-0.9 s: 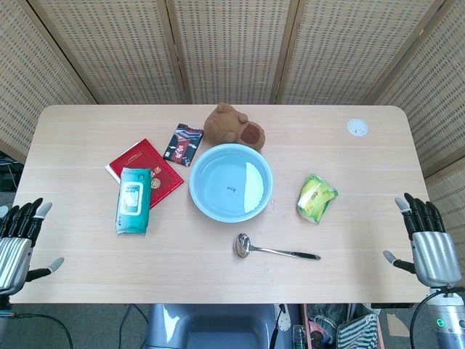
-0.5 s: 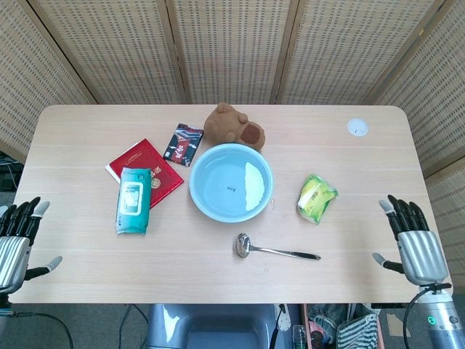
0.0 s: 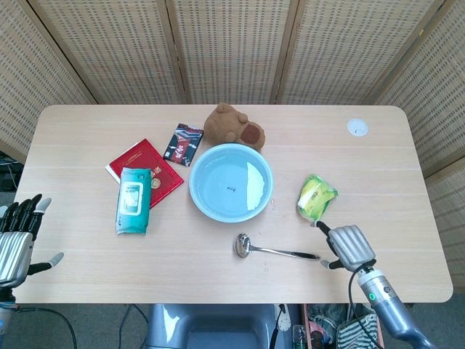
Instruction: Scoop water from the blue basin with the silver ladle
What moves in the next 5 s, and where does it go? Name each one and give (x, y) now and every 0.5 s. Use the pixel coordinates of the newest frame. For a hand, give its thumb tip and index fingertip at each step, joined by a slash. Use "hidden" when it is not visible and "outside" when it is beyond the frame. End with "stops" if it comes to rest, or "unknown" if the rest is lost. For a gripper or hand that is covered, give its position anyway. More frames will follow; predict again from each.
silver ladle: (272, 250) (272, 250) (272, 250) (272, 250) (272, 251) (272, 253) (274, 249) (266, 227) (258, 183) (263, 163) (257, 165)
left robot hand: (63, 254)/(51, 198) (62, 254)/(50, 198) (62, 253)/(49, 198) (62, 253)/(49, 198) (62, 252)/(49, 198) (62, 253)/(49, 198) (62, 253)/(49, 198) (62, 251)/(49, 195) (59, 245)/(45, 190) (56, 241)/(41, 187) (56, 240)/(41, 187)
right robot hand: (321, 262)/(311, 224) (296, 262)/(291, 242) (292, 260)/(286, 247) (294, 258)/(289, 247) (295, 257)/(290, 246) (297, 255)/(293, 248) (300, 249)/(296, 242) (292, 225)/(288, 217) (280, 179)/(276, 170) (272, 161)/(270, 151) (265, 162)/(263, 153)

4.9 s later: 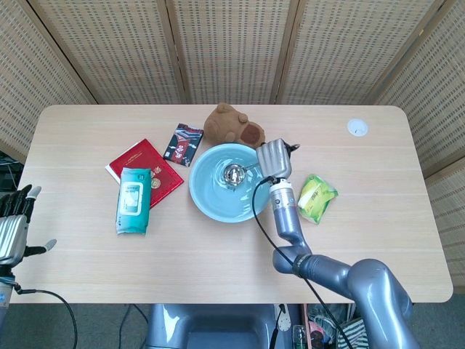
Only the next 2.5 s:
silver ladle: (259, 163) (249, 173) (254, 176) (260, 174) stops
right robot hand: (267, 161)/(264, 151) (260, 167)/(256, 158) (268, 171)/(264, 162) (276, 170)/(274, 160) (279, 166)/(277, 156) (277, 166)/(276, 155)

